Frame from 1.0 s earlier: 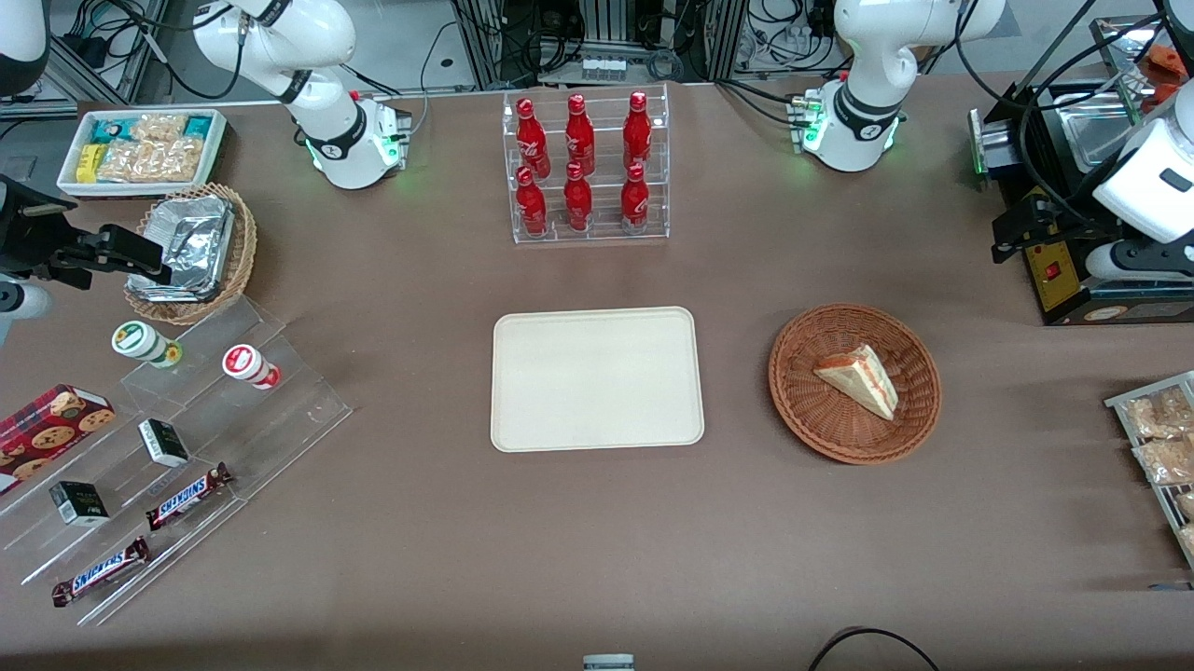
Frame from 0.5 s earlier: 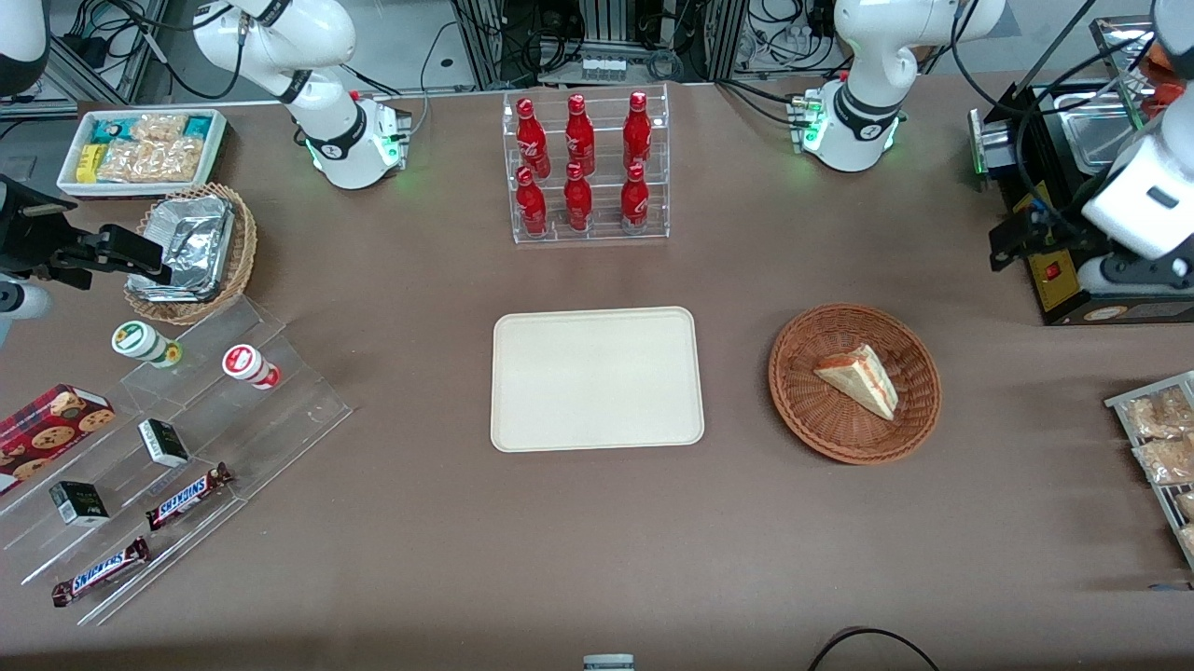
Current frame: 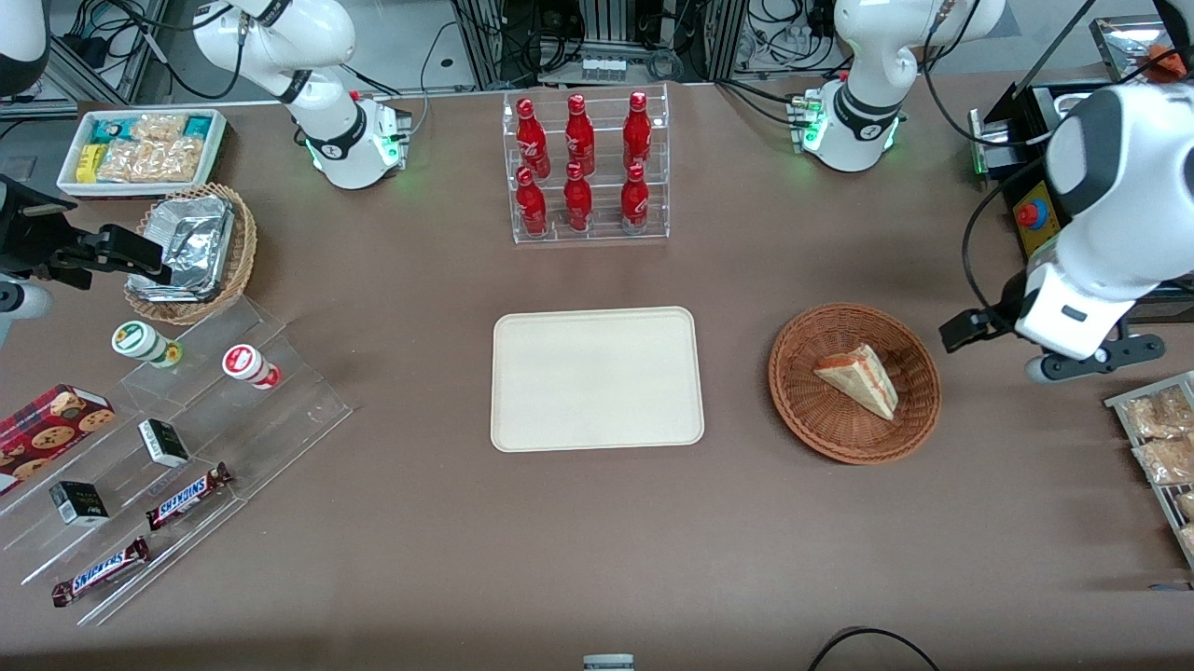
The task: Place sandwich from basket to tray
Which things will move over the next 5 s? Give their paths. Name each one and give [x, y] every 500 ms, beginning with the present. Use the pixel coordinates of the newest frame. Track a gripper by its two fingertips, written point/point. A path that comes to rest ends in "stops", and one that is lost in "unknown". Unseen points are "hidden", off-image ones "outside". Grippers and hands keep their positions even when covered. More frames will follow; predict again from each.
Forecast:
triangular sandwich: [860, 378] [860, 378] [860, 378] [860, 378] [867, 381] [876, 384] [849, 387] [728, 389] [674, 385] [620, 380] [593, 378]
gripper: [949, 347]/[1012, 331] [906, 373]/[944, 335] [874, 377]/[903, 338] [851, 378]/[879, 340] [843, 382]/[869, 346] [854, 377]/[864, 364] [855, 367]/[861, 360] [693, 357]/[702, 353] [609, 361]/[618, 360] [590, 353]/[597, 353] [584, 355]/[604, 355]

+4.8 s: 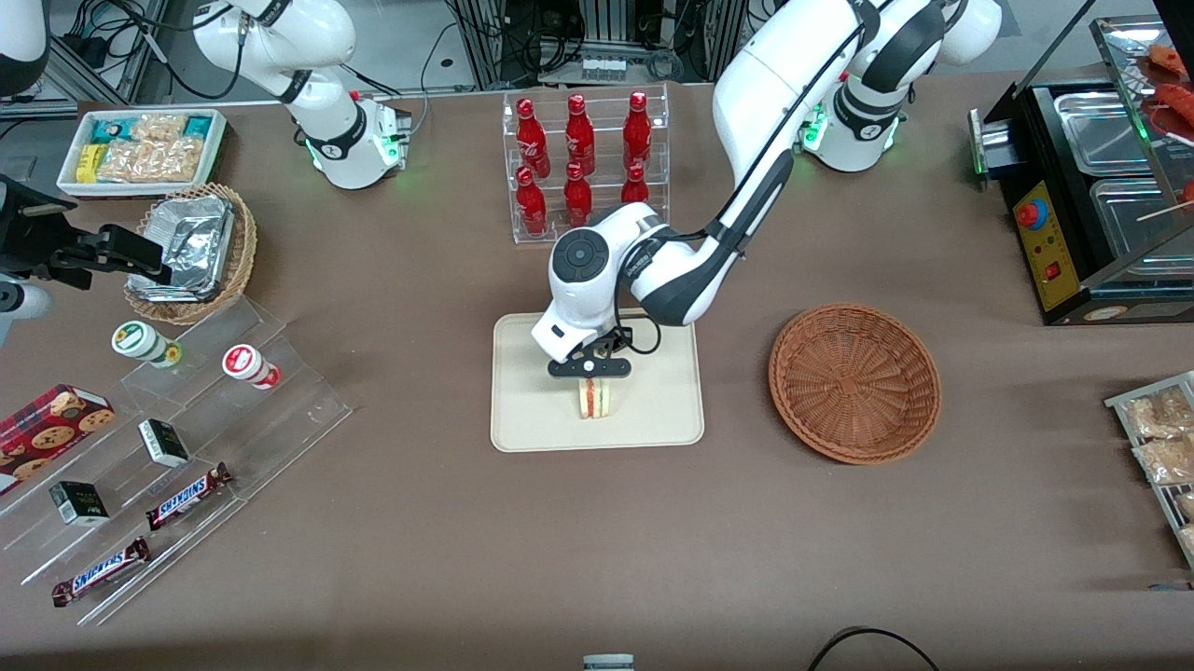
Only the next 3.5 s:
gripper: [589, 355]/[599, 355] [569, 354]/[612, 353] [603, 335]/[663, 323] [753, 325]/[819, 299] [880, 299]/[953, 280] [930, 272]/[1009, 268] [1029, 268]/[1110, 265] [1031, 270]/[1112, 271]

